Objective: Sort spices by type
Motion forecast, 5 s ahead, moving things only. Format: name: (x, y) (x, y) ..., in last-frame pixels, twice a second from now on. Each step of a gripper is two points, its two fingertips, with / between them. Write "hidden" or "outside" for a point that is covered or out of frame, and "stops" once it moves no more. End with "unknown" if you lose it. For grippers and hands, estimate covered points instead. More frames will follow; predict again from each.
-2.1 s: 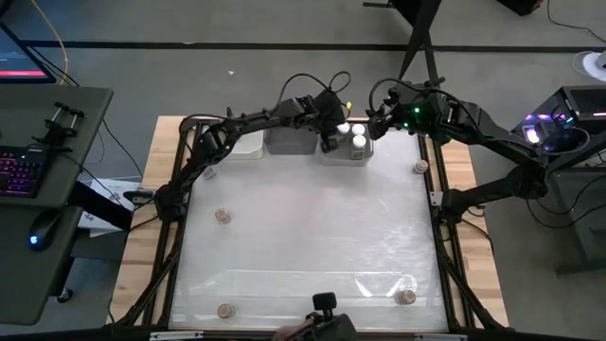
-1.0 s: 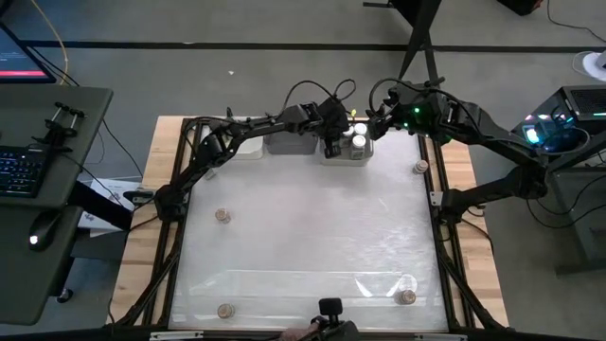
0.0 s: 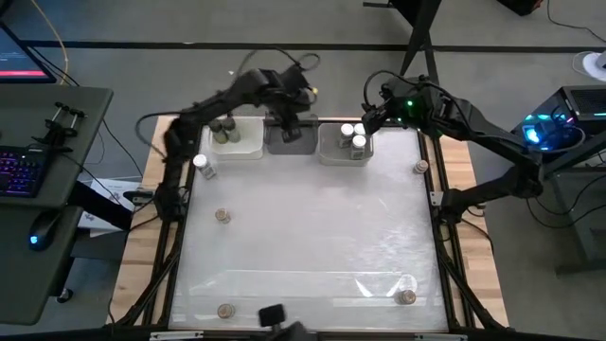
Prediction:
robot's left gripper: (296, 126)/(296, 126) (227, 150)/(227, 150) (200, 159)/(211, 167) (190, 154)/(206, 166) (192, 154)/(208, 164) (195, 158)/(210, 168) (192, 171)/(202, 178) (195, 158)/(205, 165) (201, 151)/(212, 163) stops
robot's right gripper: (362, 105)/(378, 94) (357, 107)/(373, 96) (349, 110)/(364, 99) (344, 115)/(358, 103) stops

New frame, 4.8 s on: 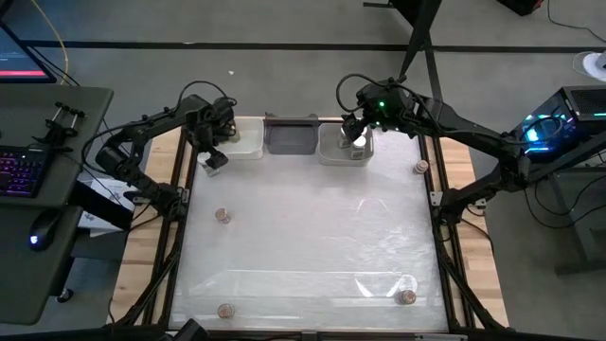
white-capped spice jar: (207, 165) (207, 165) (207, 165) (207, 165) (207, 165) (207, 165) (205, 159) (241, 141) (314, 136) (332, 144) (332, 146)
robot's left gripper: (201, 155)/(212, 167) (200, 154)/(210, 167) (200, 154)/(211, 166) (200, 155)/(210, 167) (197, 166)/(206, 176) (203, 158)/(212, 169) (202, 160)/(208, 166) (228, 137)/(233, 144) (312, 128)/(314, 138) (327, 141)/(329, 150) (327, 142)/(328, 151)
robot's right gripper: (342, 117)/(356, 105) (342, 117)/(356, 105) (342, 117)/(356, 105) (342, 117)/(356, 105) (342, 116)/(356, 105) (342, 116)/(356, 105) (342, 116)/(357, 105) (354, 106)/(369, 96) (354, 102)/(370, 93) (355, 101)/(371, 93) (378, 131)/(394, 127)

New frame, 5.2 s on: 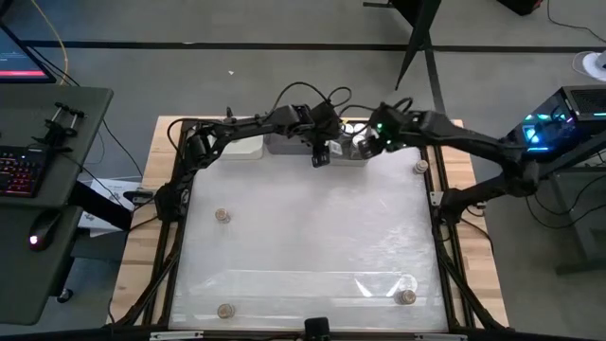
white-capped spice jar: (332, 146) (332, 146) (333, 146) (333, 146) (334, 146) (336, 145) (335, 146) (339, 147) (344, 148) stops
robot's left gripper: (327, 142)/(328, 151) (327, 143)/(328, 152) (329, 141)/(330, 151) (331, 140)/(332, 151) (333, 142)/(335, 153) (333, 139)/(335, 154) (311, 111)/(317, 126) (294, 109)/(301, 119) (289, 105)/(296, 116) (287, 107)/(295, 118) (286, 109)/(292, 122)
robot's right gripper: (370, 144)/(378, 142) (345, 146)/(345, 146) (339, 151)/(339, 151) (340, 150)/(340, 150) (341, 151)/(341, 151) (341, 151)/(341, 151) (341, 138)/(341, 138) (330, 144)/(330, 144) (335, 146)/(335, 146) (346, 143)/(346, 143) (339, 129)/(339, 129)

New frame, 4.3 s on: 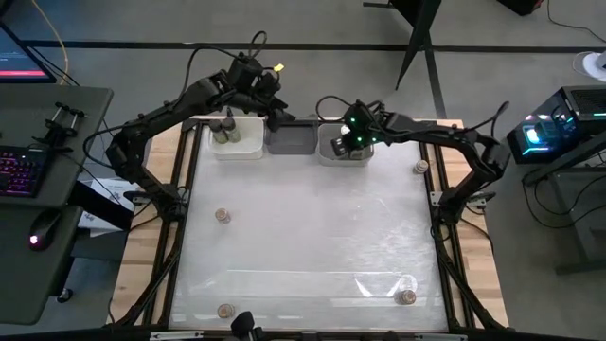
robot's left gripper: (288, 107)/(295, 118) (287, 107)/(294, 118) (285, 109)/(291, 122) (281, 126)/(283, 137) (266, 167)/(272, 179) (270, 145)/(275, 155) (264, 134)/(268, 143) (264, 134)/(268, 143) (264, 134)/(268, 142) (269, 110)/(269, 117) (270, 103)/(265, 109)
robot's right gripper: (343, 145)/(343, 145) (343, 135)/(343, 135) (337, 127)/(337, 127) (331, 129)/(331, 129) (356, 125)/(356, 125) (398, 138)/(406, 137) (407, 157)/(424, 163) (417, 163)/(431, 172) (414, 164)/(426, 174) (410, 158)/(420, 161) (353, 112)/(362, 109)

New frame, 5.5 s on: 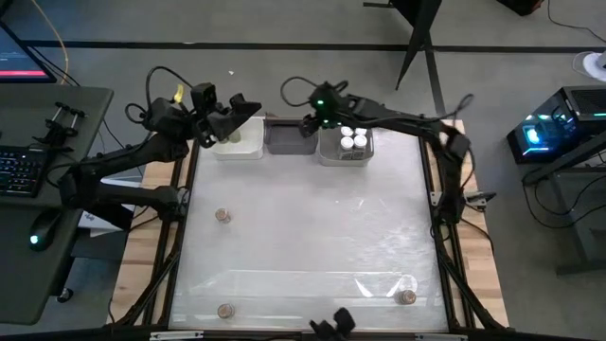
robot's left gripper: (262, 105)/(249, 116) (263, 120)/(247, 130) (263, 120)/(248, 130) (266, 122)/(252, 132) (260, 127)/(244, 138) (242, 179)/(246, 189) (215, 202)/(228, 208) (217, 203)/(228, 215) (220, 204)/(221, 220) stops
robot's right gripper: (305, 121)/(313, 116) (298, 139)/(306, 134) (304, 142)/(312, 137) (301, 144)/(315, 136) (294, 128)/(307, 118) (321, 118)/(333, 106) (340, 127)/(353, 117) (339, 134)/(353, 125) stops

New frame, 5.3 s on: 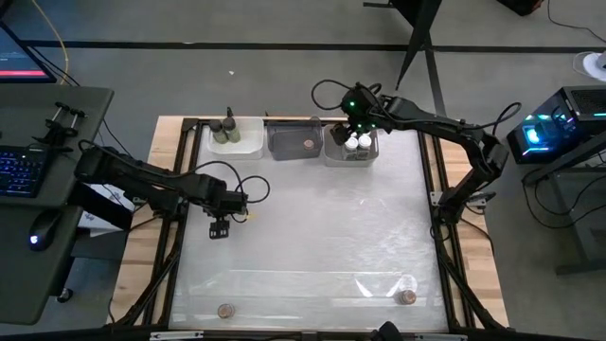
small brown spice jar: (223, 216) hidden hidden hidden hidden (285, 123) hidden hidden hidden (282, 144) hidden
robot's left gripper: (224, 208)/(225, 225) (221, 210)/(222, 226) (225, 209)/(227, 225) (221, 209)/(223, 223) (242, 204)/(243, 213) (279, 119)/(284, 127) (278, 138)/(281, 145) (278, 140)/(282, 148) (279, 139)/(284, 151) (286, 127)/(292, 138) (287, 137)/(287, 138)

